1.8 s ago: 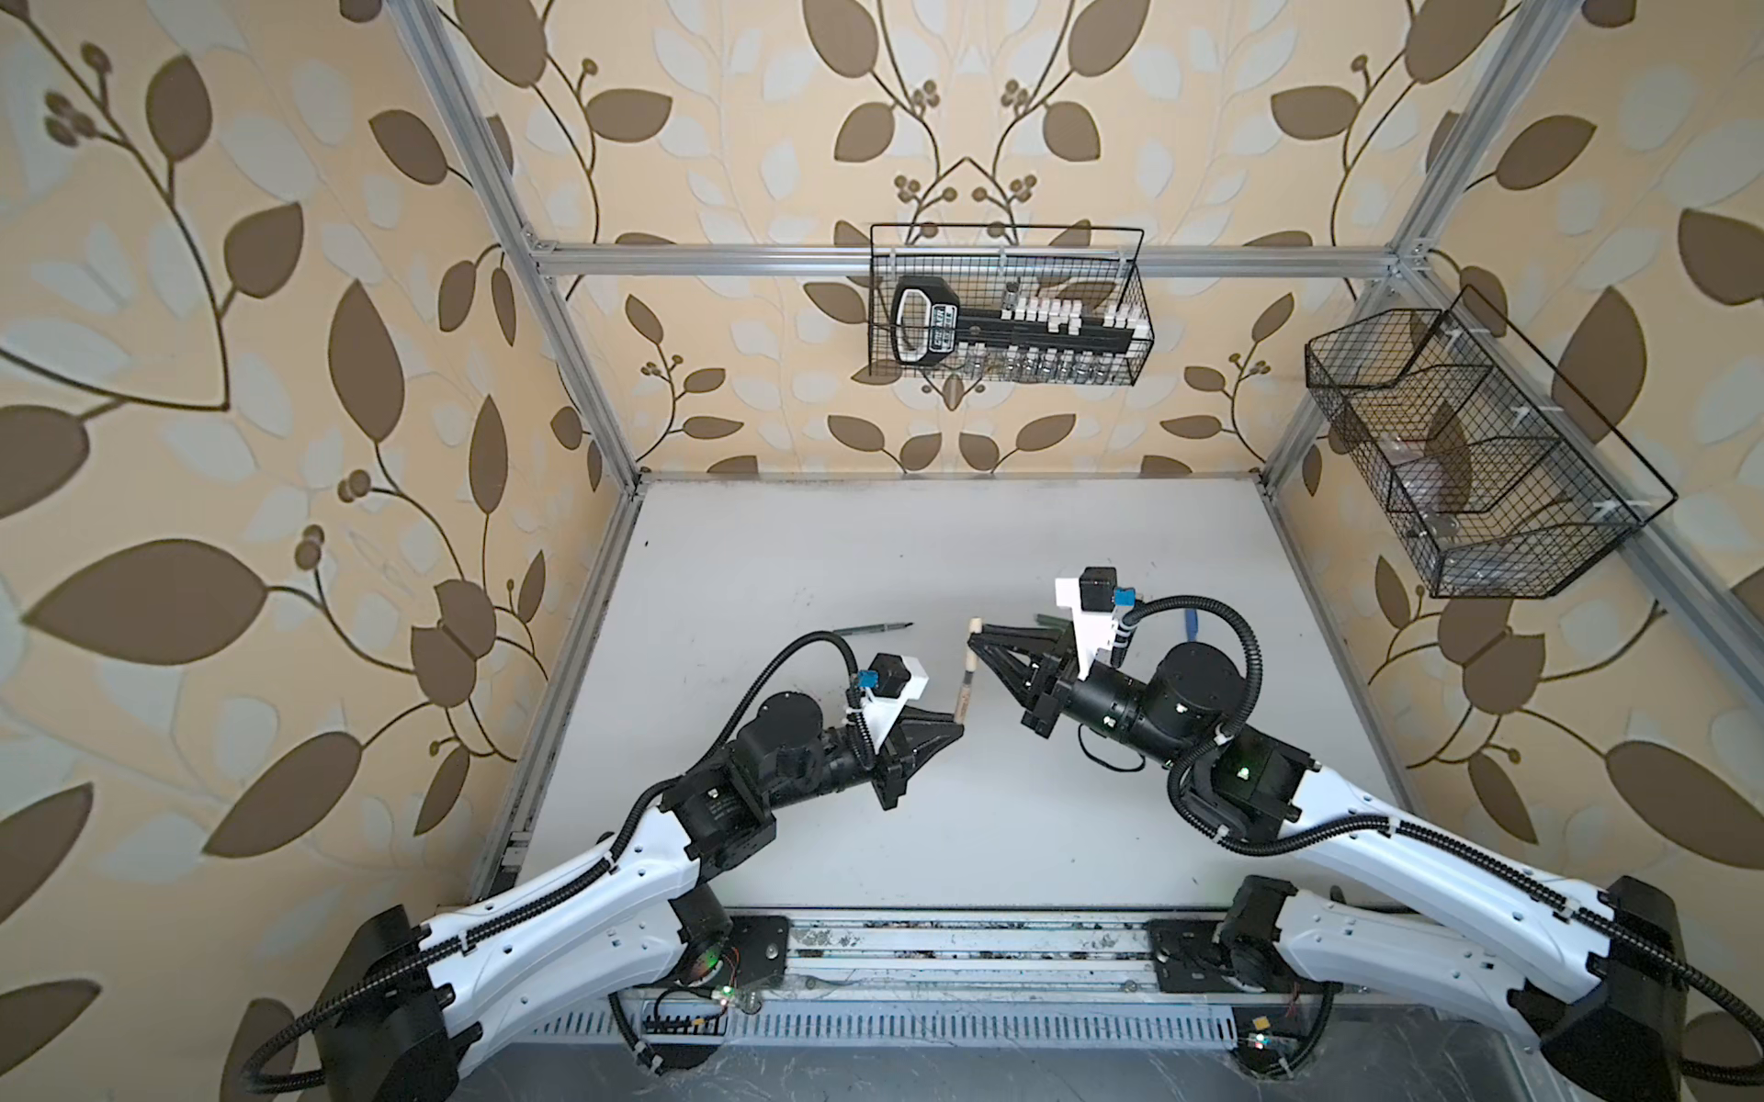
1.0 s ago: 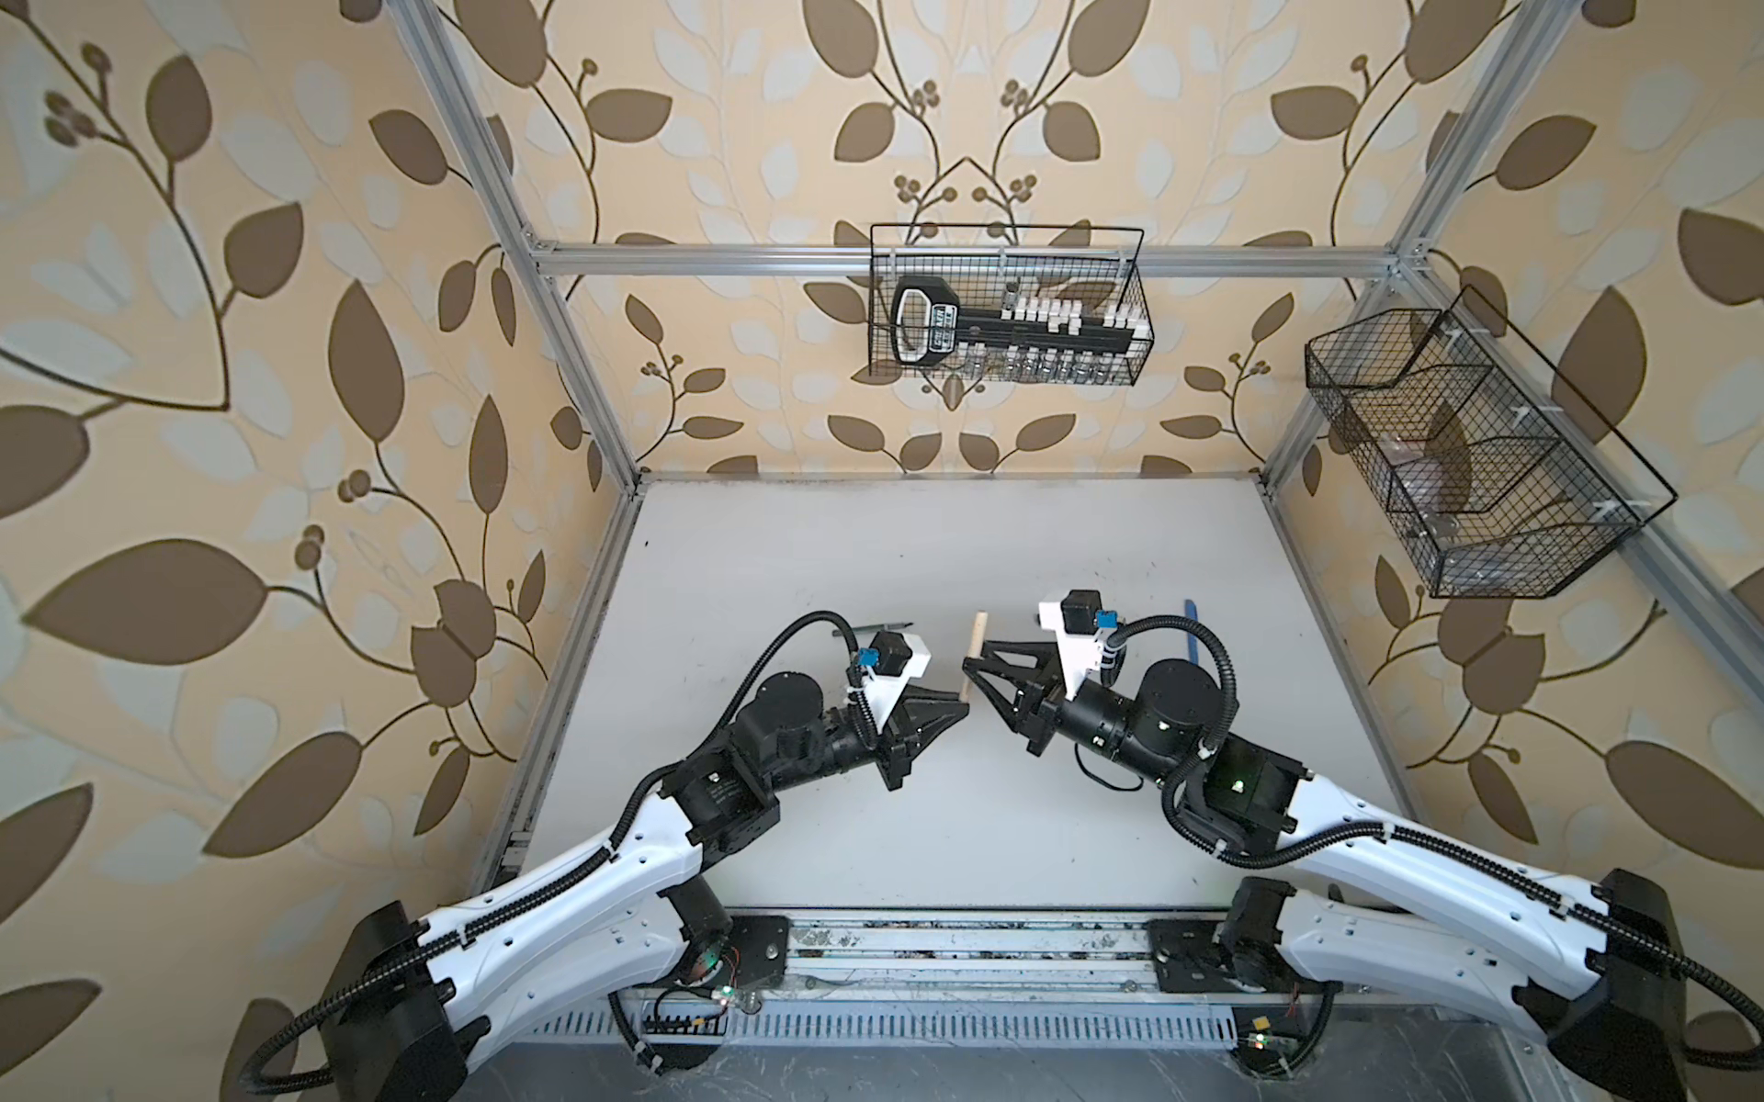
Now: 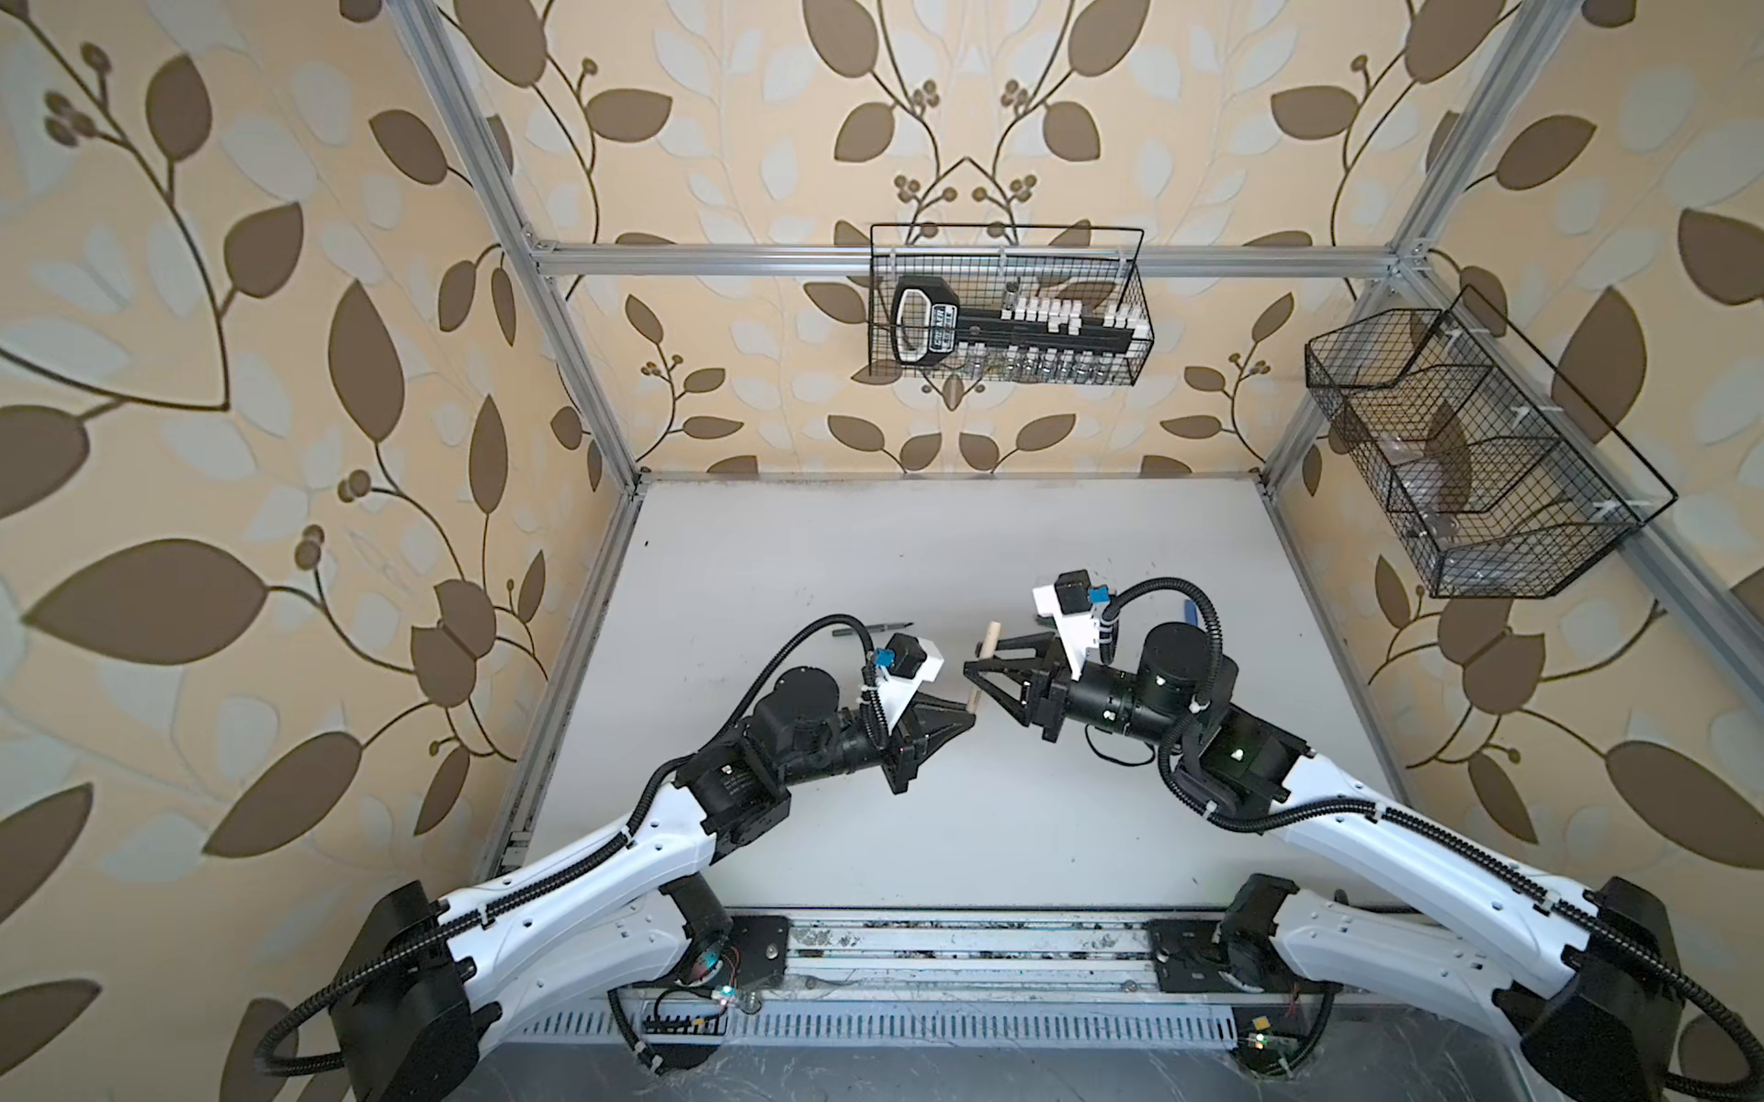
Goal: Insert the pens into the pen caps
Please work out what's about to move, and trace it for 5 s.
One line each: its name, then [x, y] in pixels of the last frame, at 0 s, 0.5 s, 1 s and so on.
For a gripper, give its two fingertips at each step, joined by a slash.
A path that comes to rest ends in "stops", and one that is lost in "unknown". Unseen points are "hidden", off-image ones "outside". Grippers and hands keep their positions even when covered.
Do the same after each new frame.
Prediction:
beige pen cap: [989, 642] [987, 640] [1011, 635] [1028, 628] [1025, 623] [1014, 625] [1012, 614] stops
robot's left gripper: [969, 713]/[972, 717] [966, 713]/[969, 717] [940, 679]/[972, 714] [970, 688]/[988, 704] [976, 688]/[995, 706] [973, 680]/[992, 699] [980, 689]/[994, 702] stops
robot's right gripper: [966, 667]/[977, 651] [966, 660]/[969, 656] [998, 644]/[1000, 642] [1005, 646]/[1007, 645] [1004, 641]/[1006, 640] [994, 646]/[997, 645] [989, 633]/[991, 632] [985, 630]/[988, 628] [989, 632]/[992, 630] stops

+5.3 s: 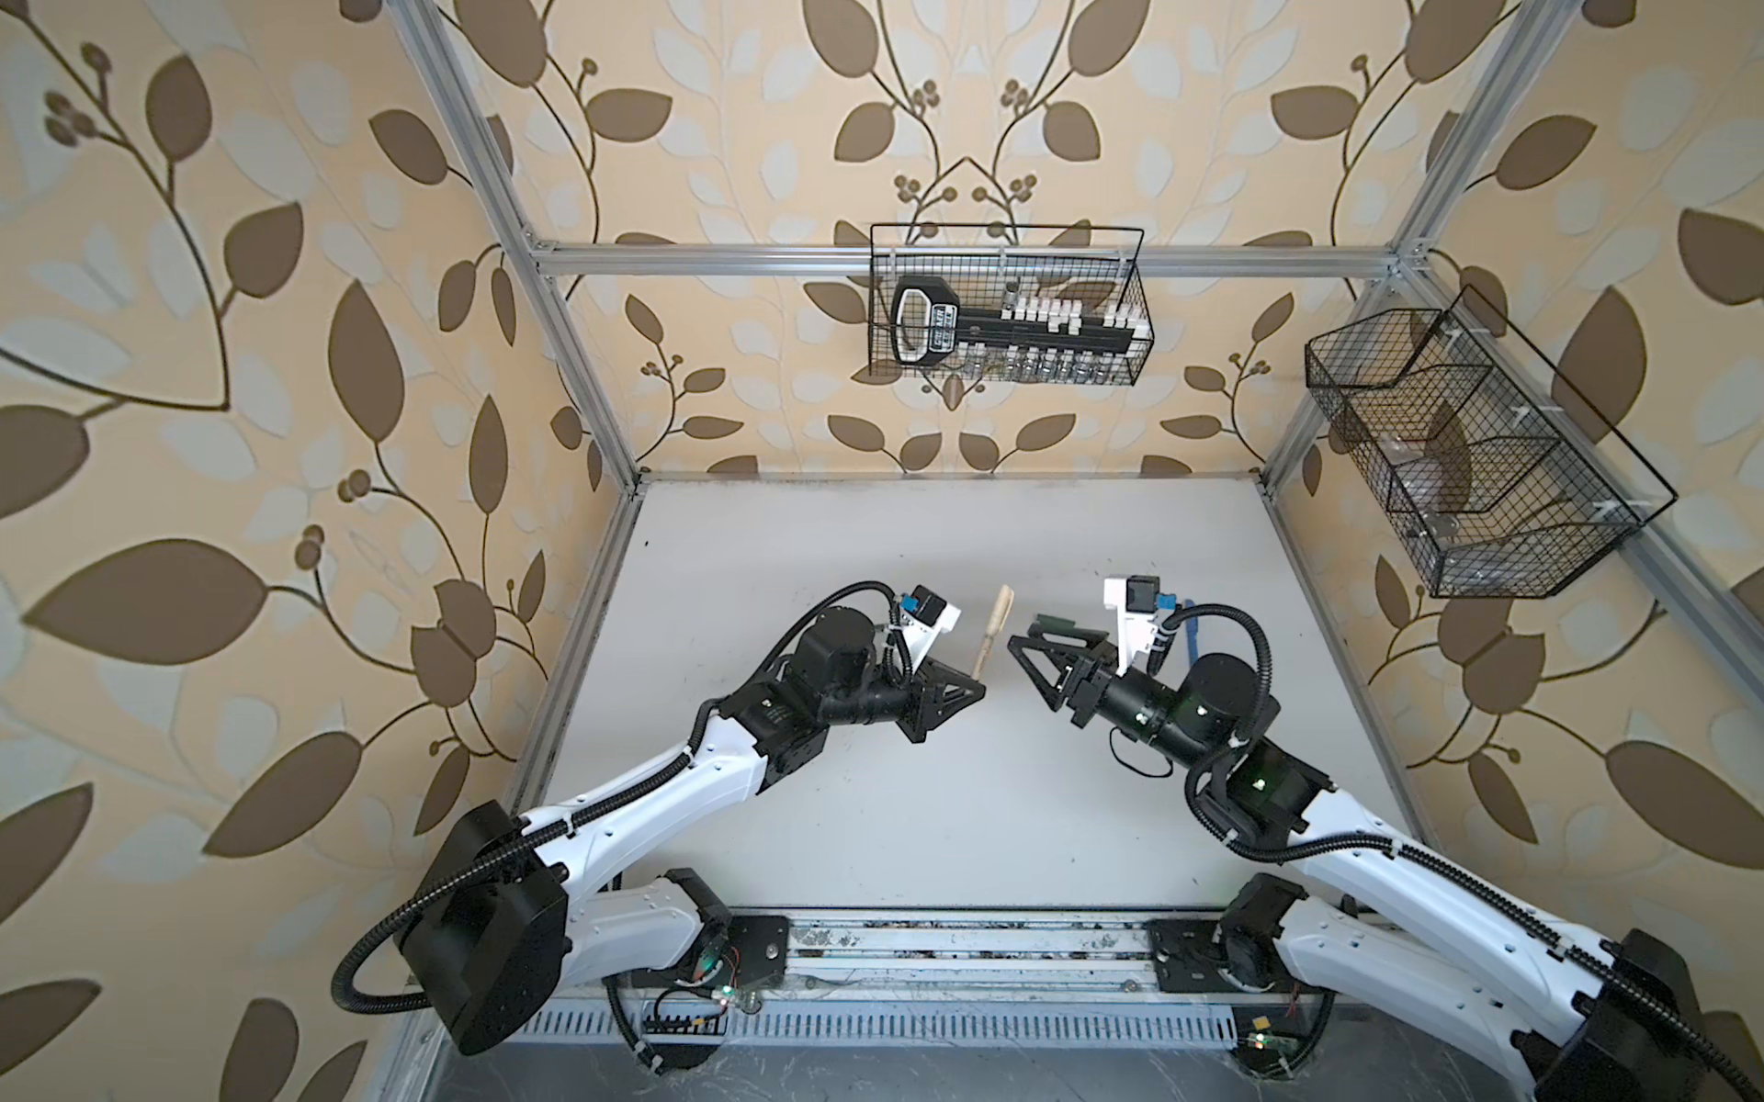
tan pen: [984, 656] [981, 663] [978, 669] [978, 669] [976, 661] [976, 653] [978, 645] [989, 639] [997, 698] [1017, 710] [1028, 688]
beige pen cap: [1001, 609] [998, 616] [995, 623] [992, 623] [989, 614] [987, 606] [984, 601] [992, 595] [994, 650] [1020, 661] [1046, 638]
robot's left gripper: [977, 686]/[981, 689] [973, 701]/[977, 705] [971, 702]/[975, 706] [971, 702]/[975, 706] [968, 685]/[973, 689] [966, 672]/[971, 675] [972, 667]/[976, 669] [982, 659]/[986, 662] [982, 668]/[986, 670] [939, 588]/[965, 604] [985, 685]/[1005, 693]
robot's right gripper: [1012, 640]/[1030, 629] [1005, 603]/[1022, 593] [983, 621]/[998, 612] [984, 617]/[988, 614] [982, 611]/[984, 610] [981, 607]/[985, 606] [981, 601]/[985, 601] [988, 595]/[992, 594] [985, 599]/[988, 599] [1013, 663]/[1017, 664] [1041, 627]/[1043, 627]

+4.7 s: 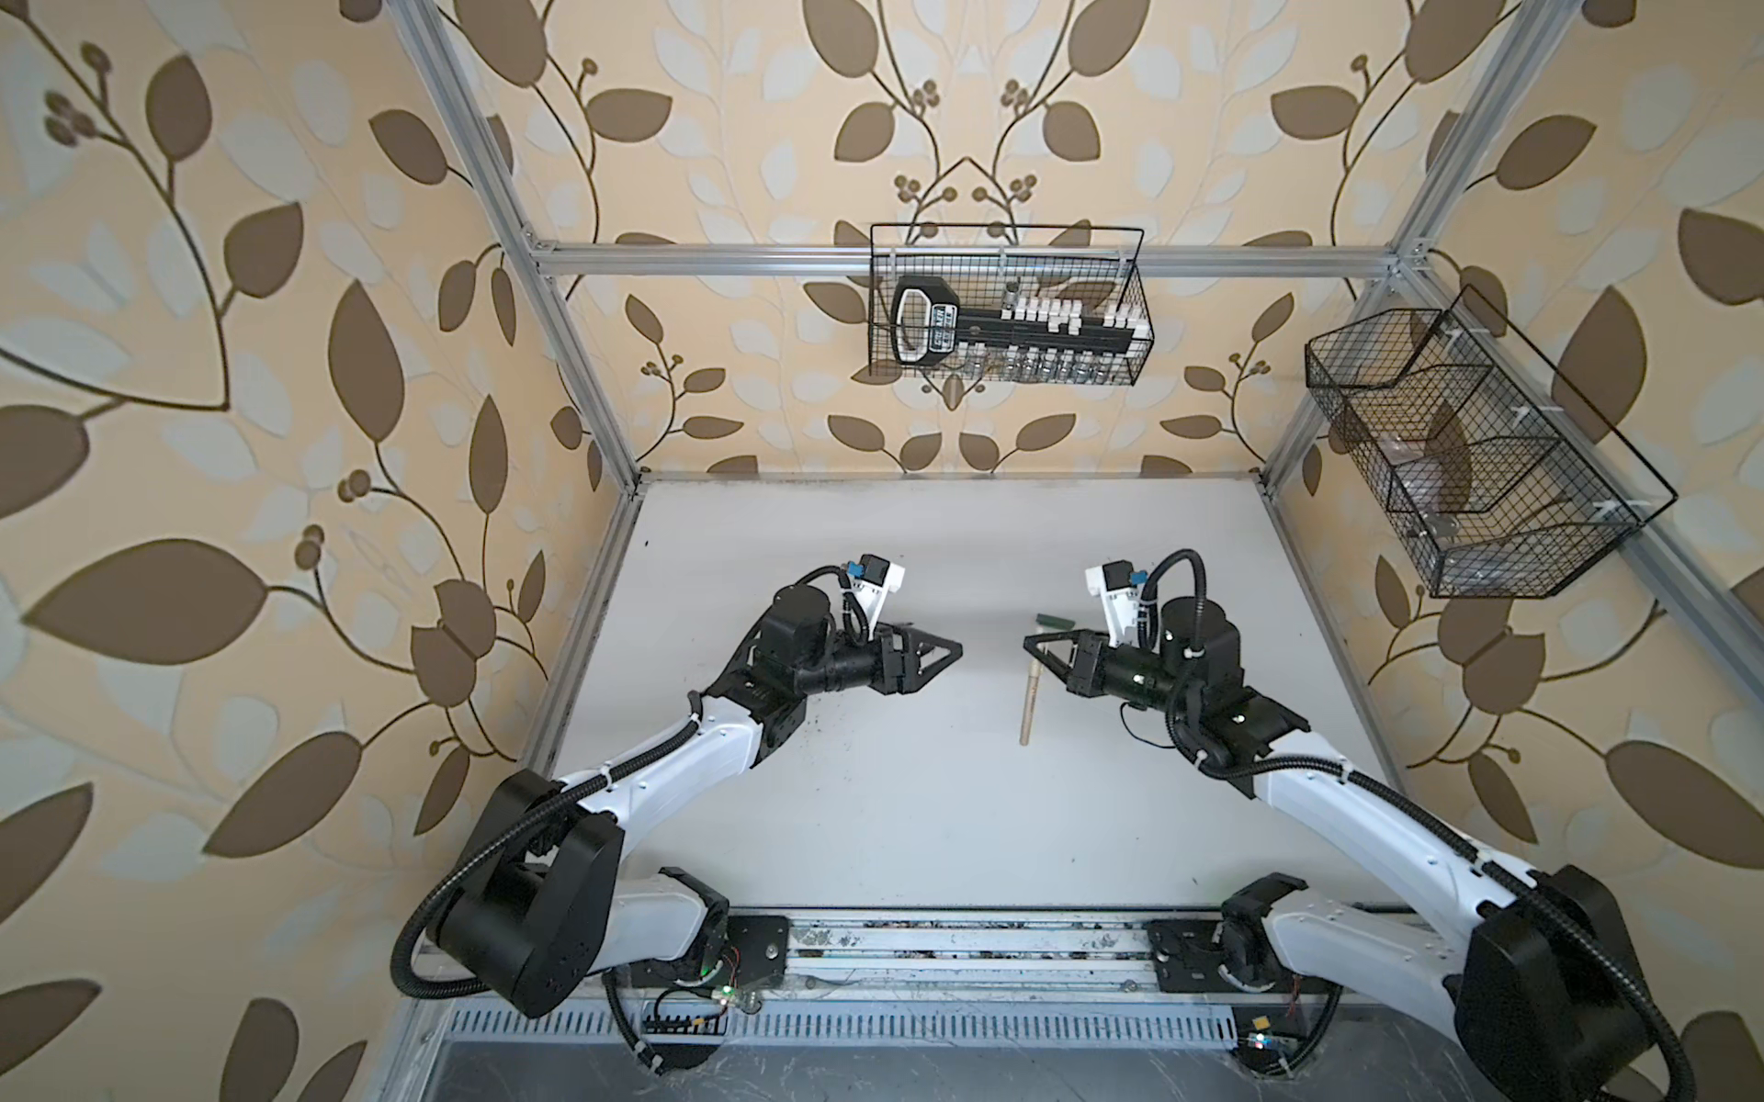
tan pen: [1028, 703] [1028, 678] [1034, 658] [1034, 659] [1039, 667] [1025, 661] [1020, 667] [1020, 667] [1020, 662] [1022, 648] [1028, 628]
beige pen cap: [1036, 653] [1053, 628] [1061, 617] [1062, 618] [1064, 623] [1053, 620] [1047, 625] [1046, 624] [1045, 618] [1048, 605] [1056, 587]
robot's left gripper: [936, 642]/[961, 650] [1001, 686]/[1016, 693] [1013, 688]/[1022, 692] [1020, 688]/[1023, 689] [1020, 694]/[1022, 696] [1007, 696]/[1009, 698] [1004, 696]/[1007, 699] [1005, 697]/[1008, 700] [1004, 689]/[1007, 692] [1003, 666]/[1006, 668] [1010, 645]/[1012, 647]
robot's right gripper: [1028, 642]/[1031, 642] [1045, 620]/[1047, 621] [1054, 607]/[1056, 608] [1055, 606]/[1058, 607] [1059, 611]/[1062, 612] [1074, 585]/[1096, 587] [1036, 618]/[1055, 616] [1039, 612]/[1046, 611] [1042, 611]/[1044, 610] [1043, 600]/[1046, 600] [1048, 582]/[1050, 582]

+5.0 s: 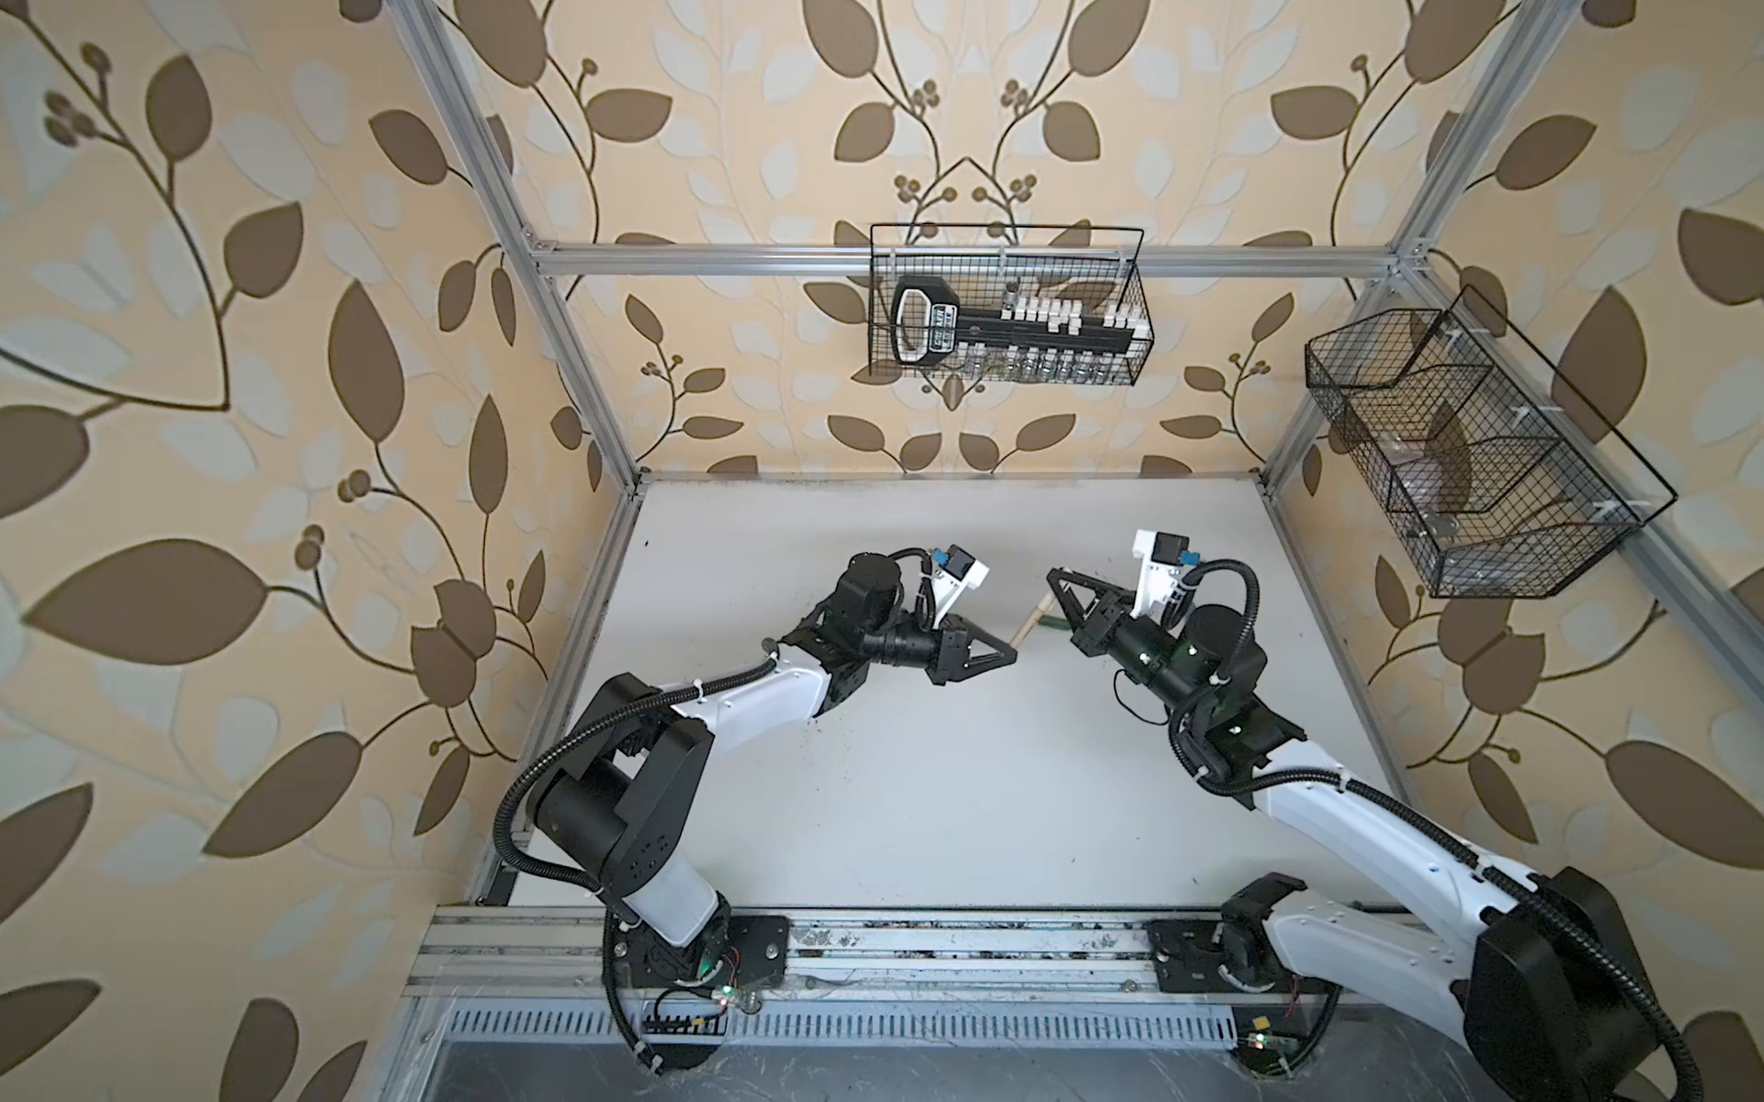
tan pen: [1028, 628] [1031, 612] [1028, 609] [1040, 658] [1060, 696] [1112, 689] [1141, 674] [1152, 657] stops
beige pen cap: [1056, 587] [1061, 573] [1056, 568] [1059, 612] [1071, 646] [1117, 641] [1142, 628] [1152, 613] [1158, 611] [1160, 612] hidden
robot's left gripper: [1010, 645]/[1012, 647] [1010, 627]/[1011, 629] [1010, 624]/[1012, 626] [993, 588]/[1006, 596] [928, 611]/[969, 624] [790, 656]/[860, 657] [774, 685]/[846, 684] [769, 693]/[841, 691] [766, 690]/[839, 686] [759, 674]/[834, 672] [764, 662]/[838, 660]
robot's right gripper: [1048, 582]/[1050, 582] [1050, 570]/[1053, 570] [1047, 563]/[1050, 563] [1046, 616]/[1050, 616] [1056, 630]/[1060, 630] [1104, 622]/[1108, 622] [1136, 632]/[1141, 632] [1154, 603]/[1158, 604] [1149, 606]/[1165, 608] [1124, 600]/[1153, 602] [1040, 594]/[1074, 591]

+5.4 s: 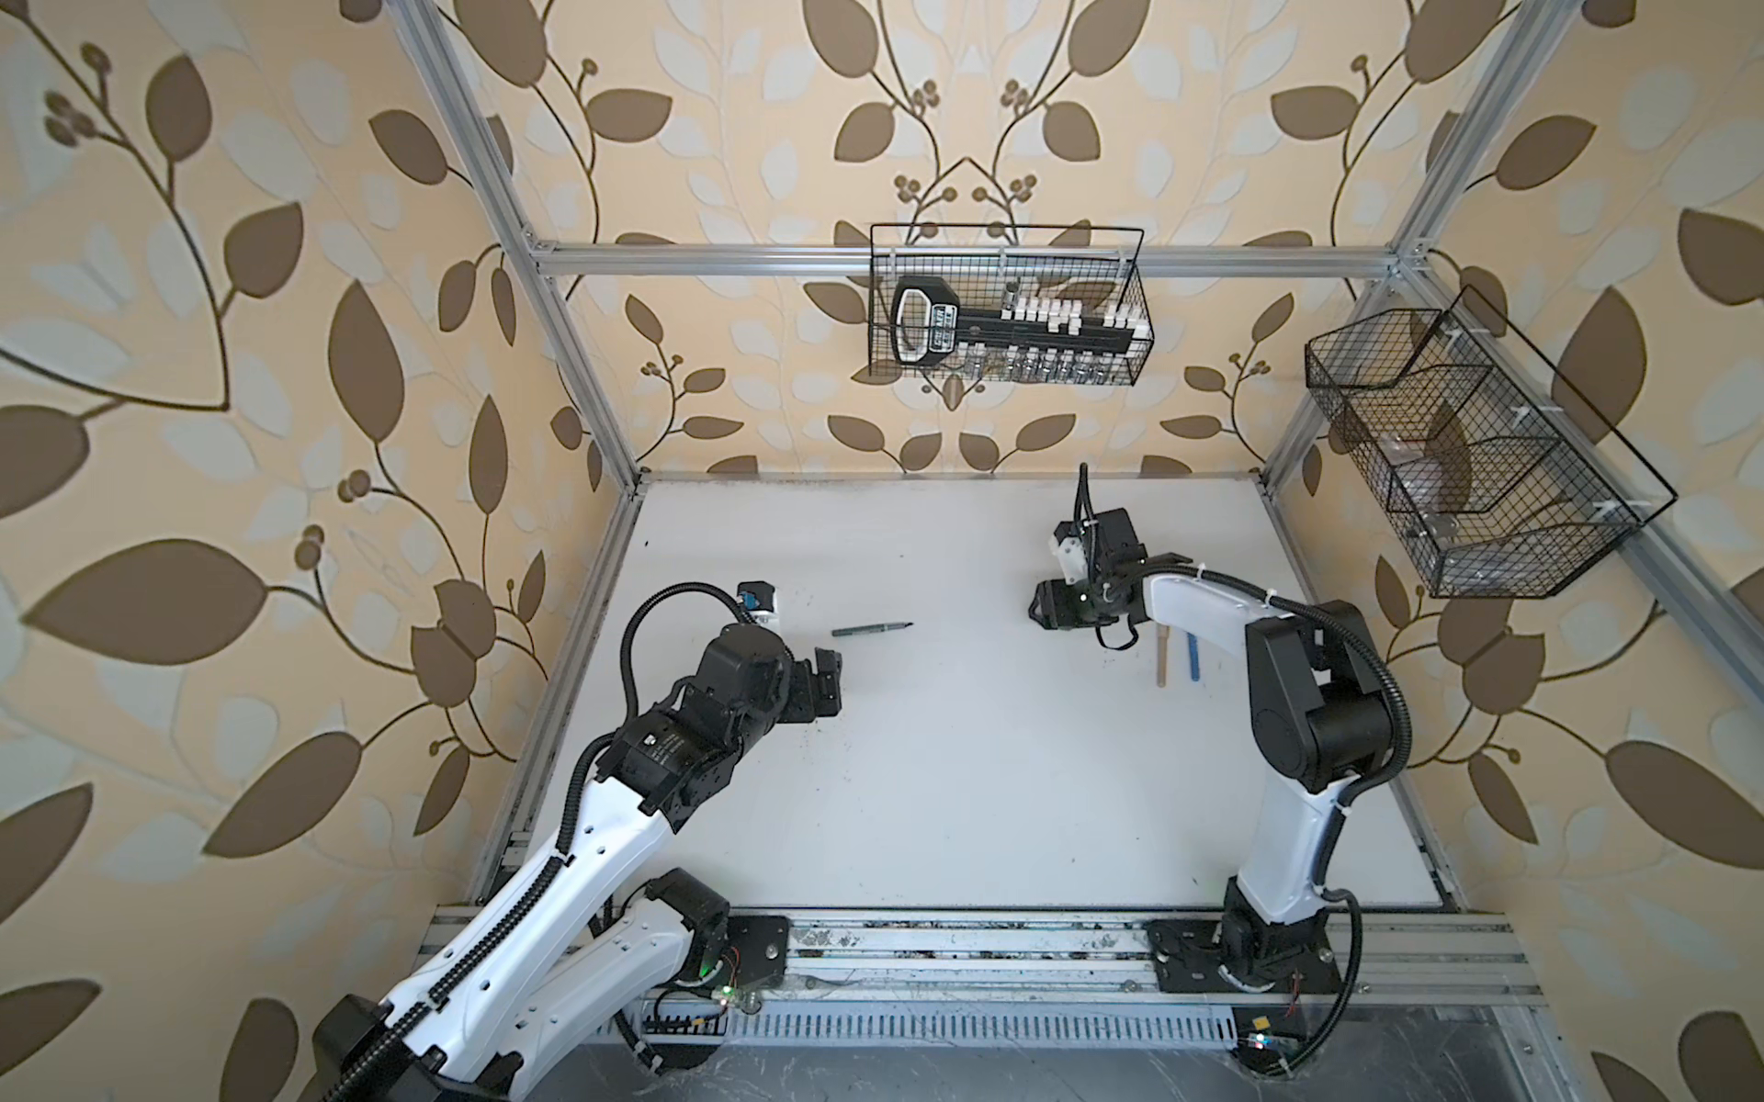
green pen cap: [1053, 620] [1053, 620] hidden [1062, 629] [1063, 631] [1064, 633] [1065, 632] [1067, 631] [1067, 634] [1061, 654] [1049, 689]
robot's left gripper: [764, 663]/[837, 661] [763, 665]/[838, 663] [765, 665]/[838, 664] [763, 663]/[837, 664] [764, 663]/[838, 663] [764, 662]/[838, 664] [763, 662]/[838, 664] [763, 662]/[837, 664] [771, 659]/[844, 663] [823, 597]/[889, 614] [838, 607]/[893, 627]
robot's right gripper: [1032, 612]/[1064, 610] [1016, 614]/[1046, 611] [1028, 654]/[1056, 652] [1053, 629]/[1079, 624] [1052, 625]/[1069, 620] [1054, 629]/[1069, 625] [1055, 626]/[1066, 623] [1057, 628]/[1068, 624] [1058, 628]/[1064, 626] [1057, 653]/[1062, 653] [1046, 686]/[1050, 686]

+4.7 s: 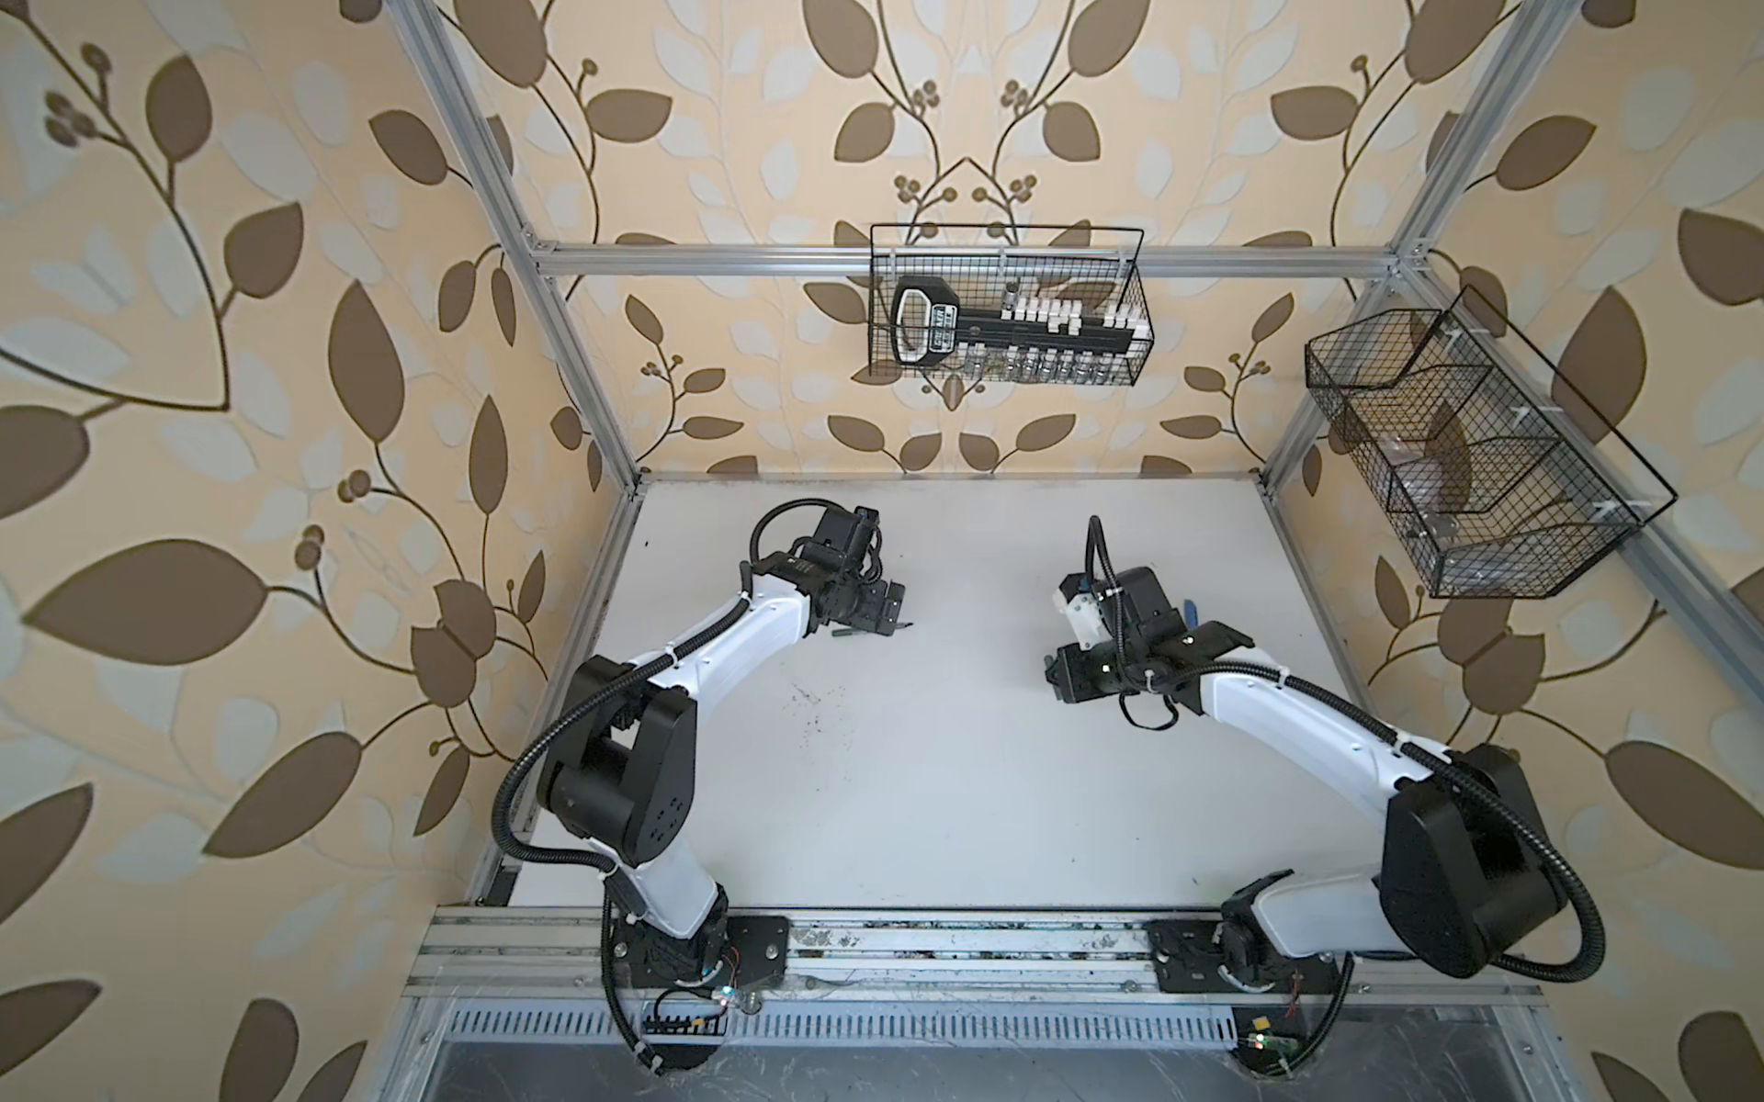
green pen: [871, 628] [871, 628] [872, 634] [876, 646] [888, 668] [897, 679] [901, 683] [907, 689] [907, 688] [908, 684] [912, 669]
robot's left gripper: [829, 591]/[891, 609] [845, 613]/[896, 635] [850, 620]/[897, 639] [849, 658]/[894, 670] [871, 672]/[908, 692] [875, 686]/[904, 703] [871, 699]/[893, 714] [871, 710]/[887, 721] [877, 713]/[888, 721] [883, 716]/[888, 719] [901, 690]/[905, 693]

